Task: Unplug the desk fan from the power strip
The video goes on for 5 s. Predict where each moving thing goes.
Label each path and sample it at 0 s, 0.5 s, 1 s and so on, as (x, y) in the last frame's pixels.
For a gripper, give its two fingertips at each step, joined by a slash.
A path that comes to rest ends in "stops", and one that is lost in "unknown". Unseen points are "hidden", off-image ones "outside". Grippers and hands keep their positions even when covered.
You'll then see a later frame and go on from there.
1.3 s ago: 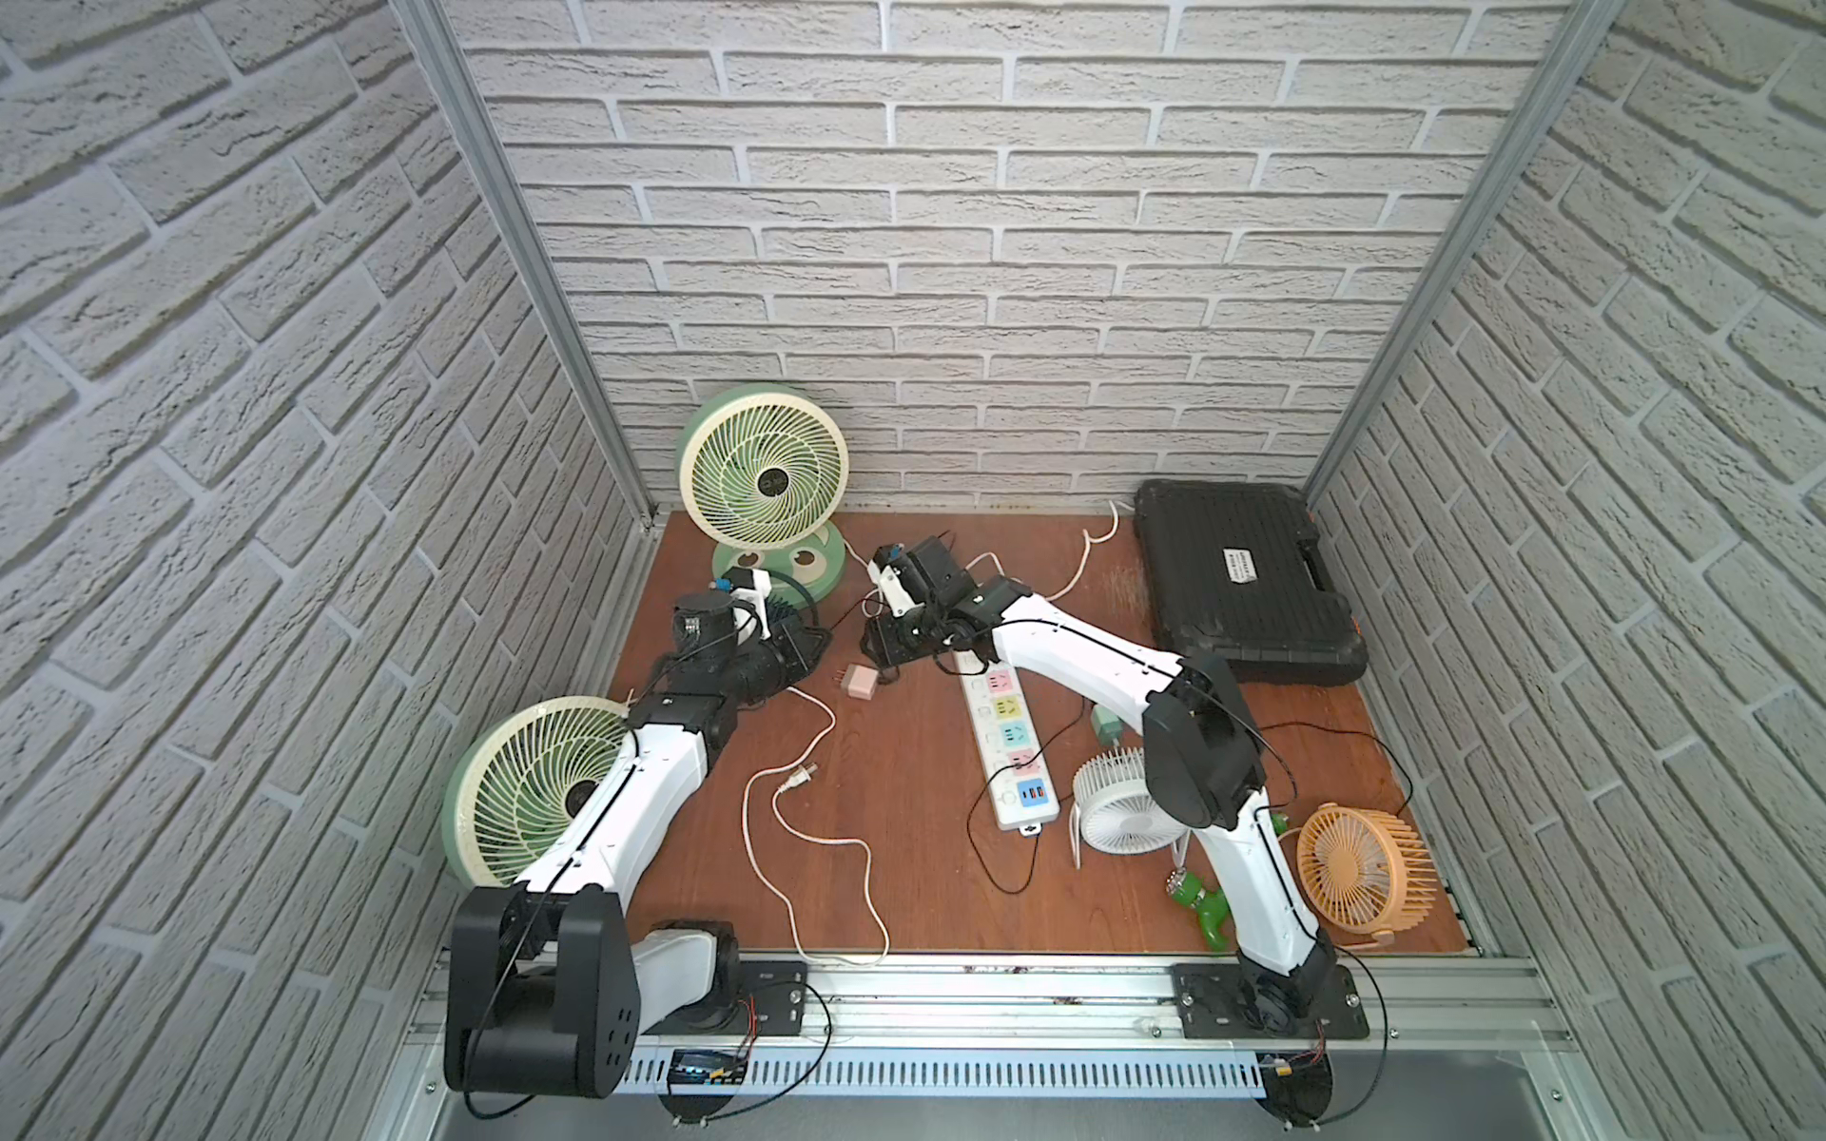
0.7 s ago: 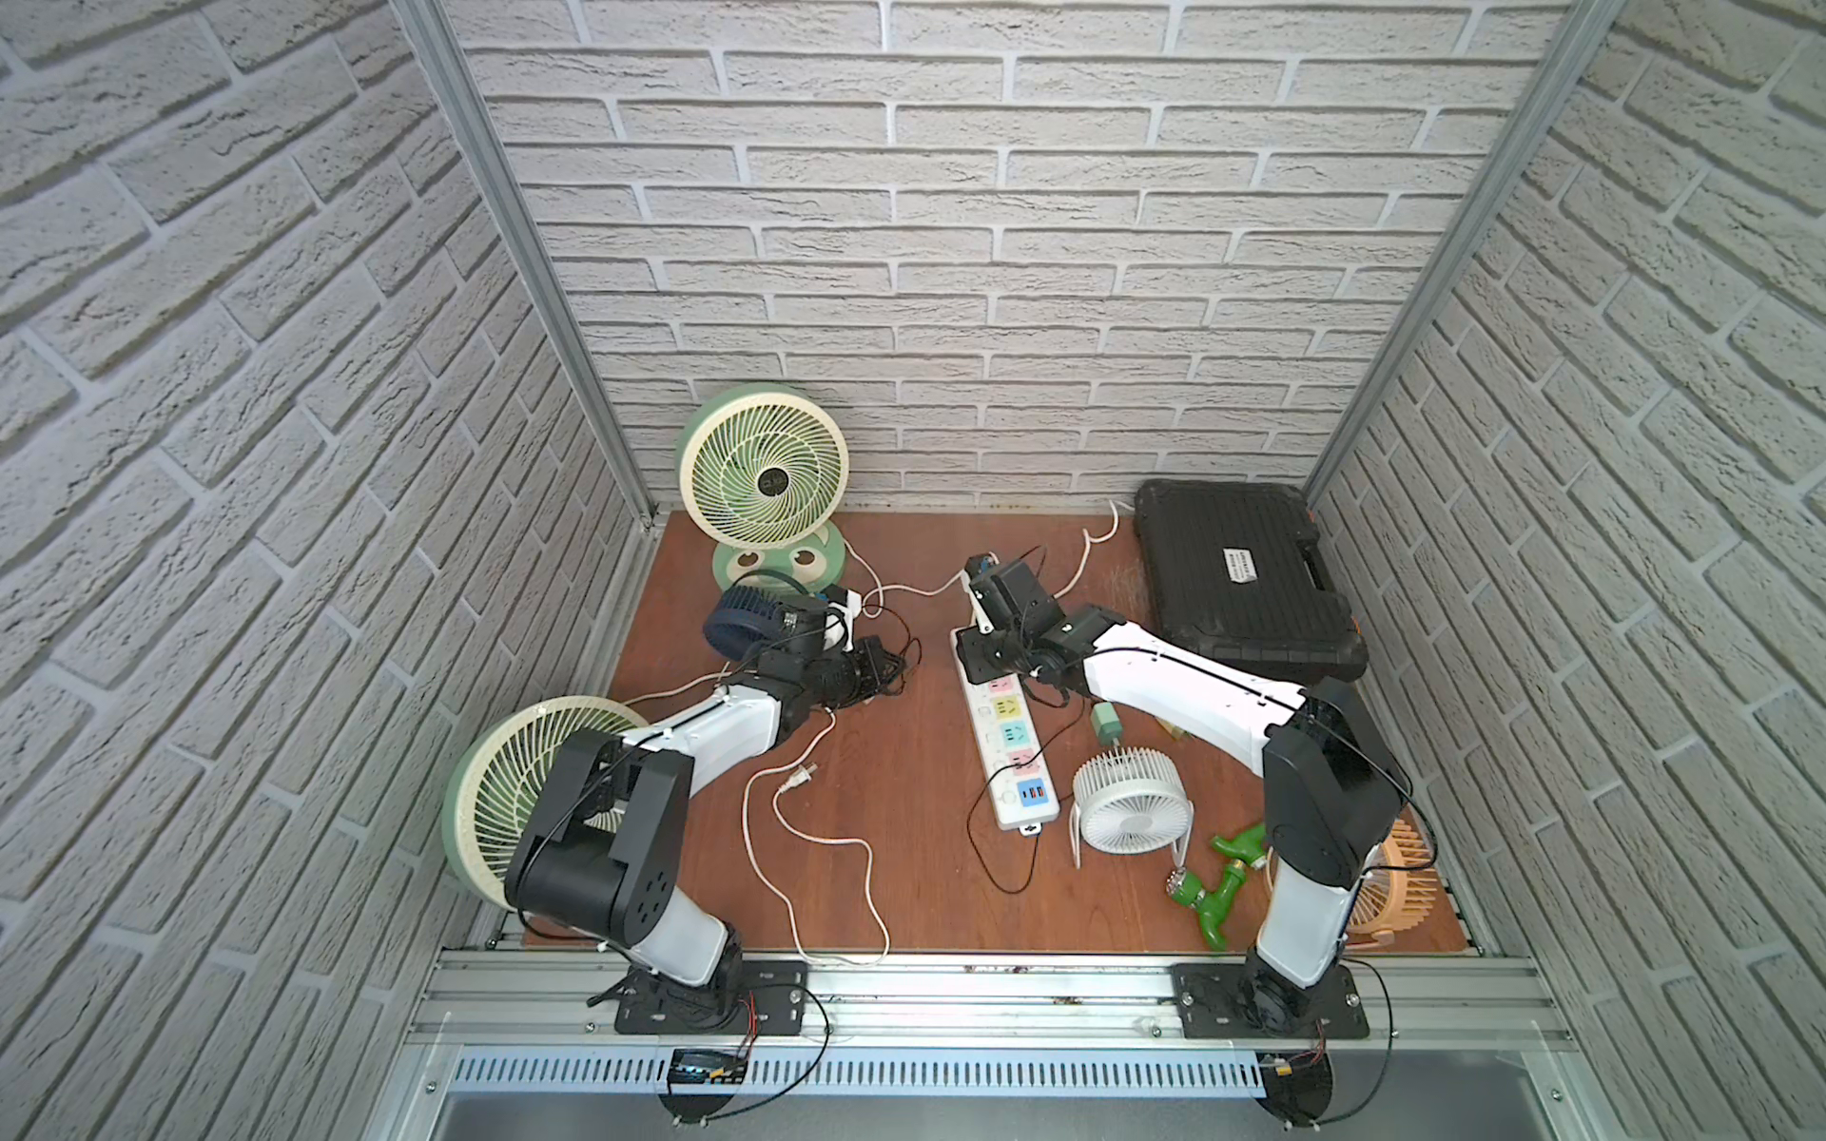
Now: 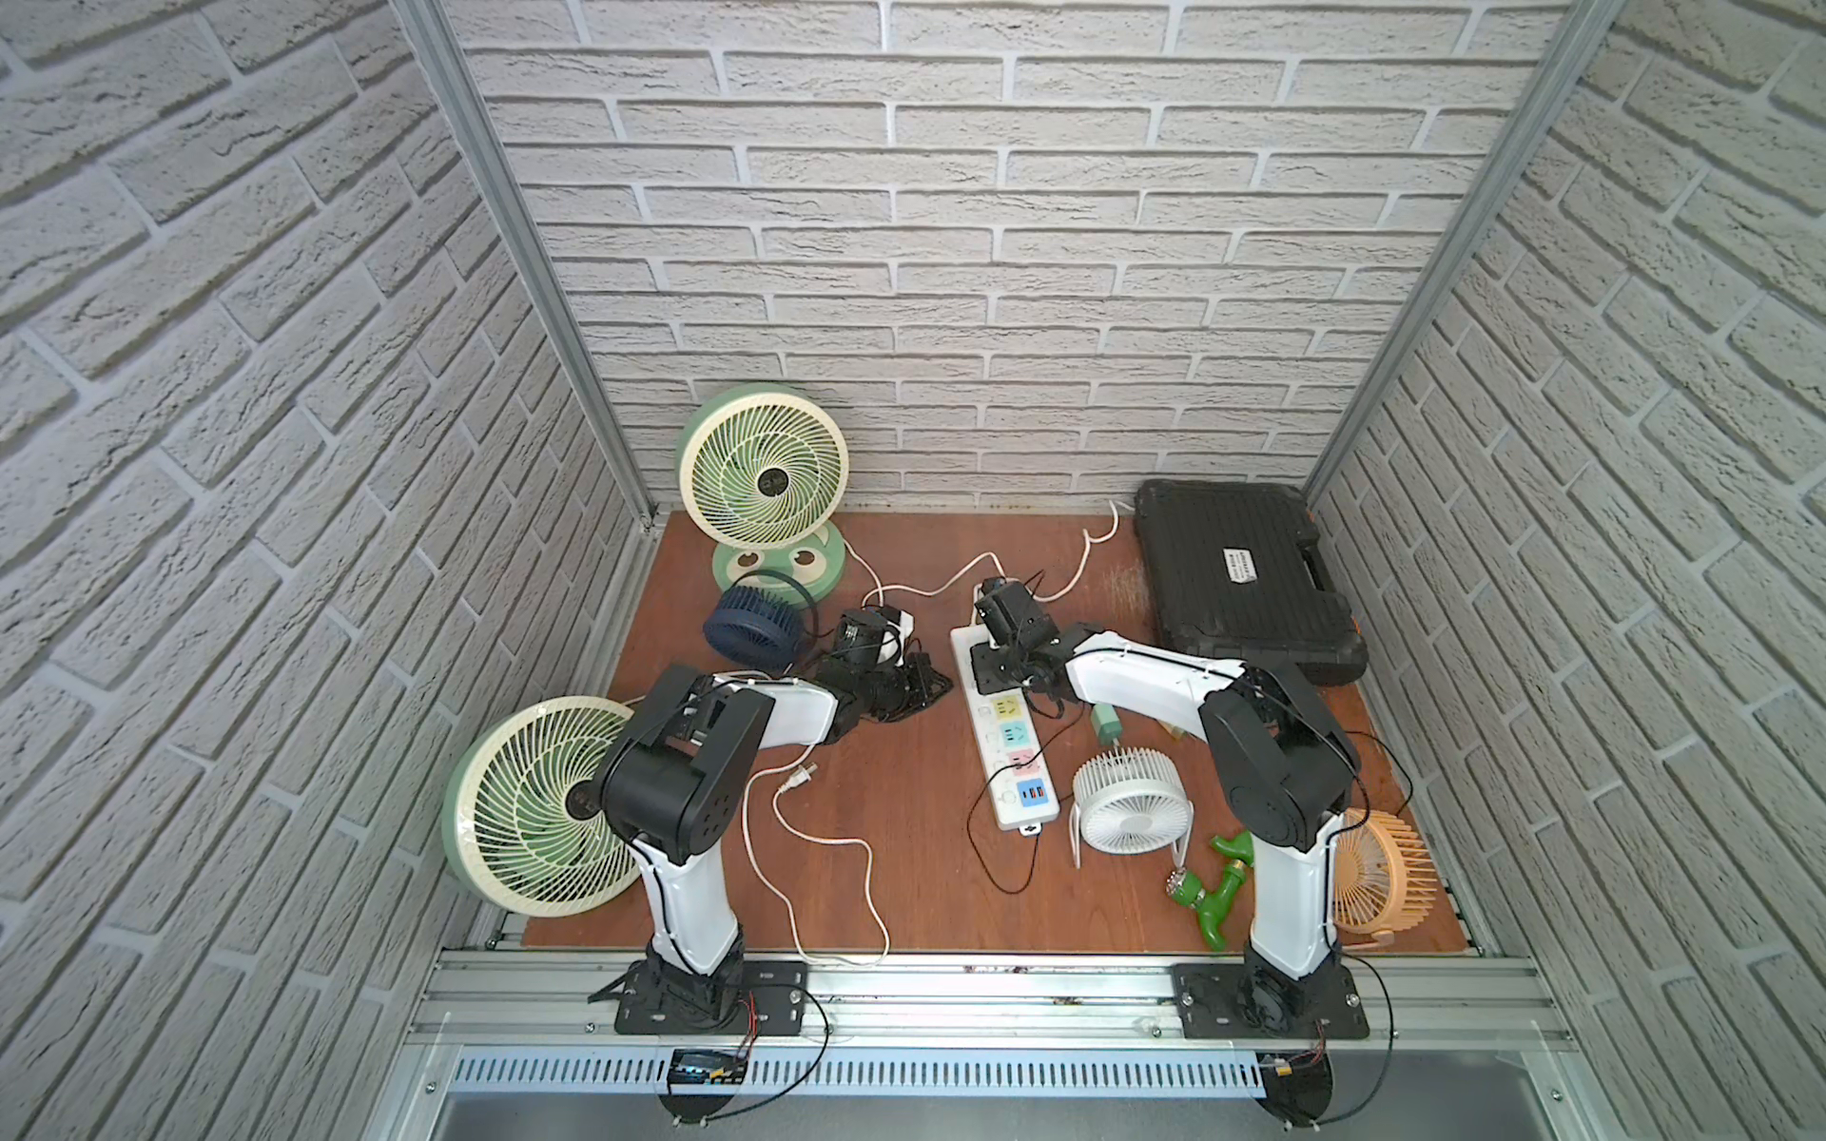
left gripper: (950, 687)/(944, 676) (958, 682)/(952, 670) (965, 669)/(959, 658) (969, 666)/(963, 652) (970, 667)/(964, 653) (968, 667)/(962, 653) (969, 667)/(964, 653) (968, 667)/(962, 653) (969, 667)/(963, 655) (934, 640)/(929, 629) (870, 637)/(862, 623)
right gripper: (984, 690)/(976, 673) (981, 683)/(974, 666) (979, 679)/(973, 662) (979, 679)/(973, 662) (977, 679)/(971, 662) (974, 675)/(966, 658) (980, 672)/(973, 654) (980, 672)/(974, 655) (980, 664)/(975, 647) (959, 628)/(954, 611) (923, 616)/(917, 599)

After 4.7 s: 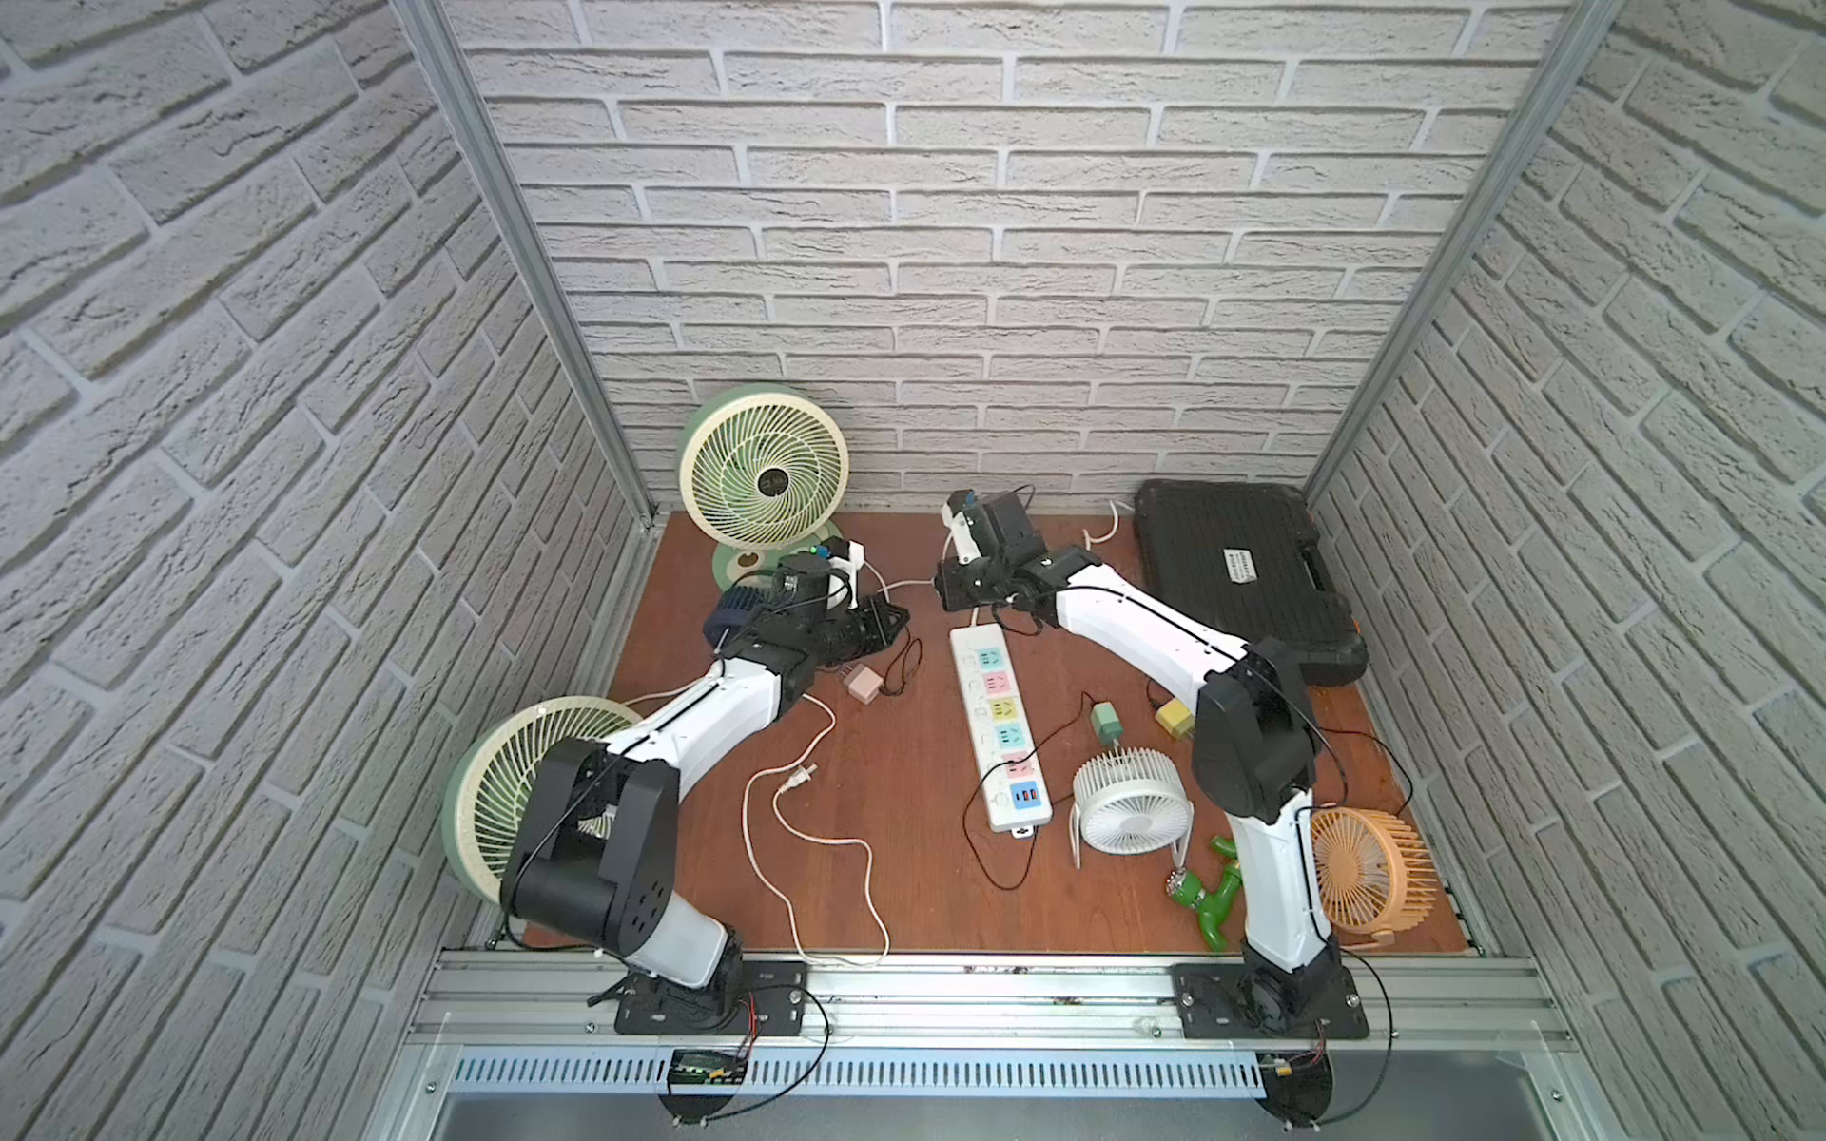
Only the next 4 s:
left gripper: (910, 622)/(904, 610) (849, 644)/(840, 629) (816, 650)/(807, 636) (796, 651)/(787, 637) (780, 653)/(772, 639) (760, 654)/(751, 640) (777, 673)/(766, 661) (791, 704)/(782, 690) (802, 699)/(790, 685)
right gripper: (944, 608)/(939, 590) (914, 617)/(908, 600) (907, 611)/(902, 594) (919, 606)/(912, 588) (992, 580)/(981, 560) (1122, 604)/(1114, 581) (1174, 675)/(1169, 652) (1158, 699)/(1158, 673) (1153, 696)/(1150, 667)

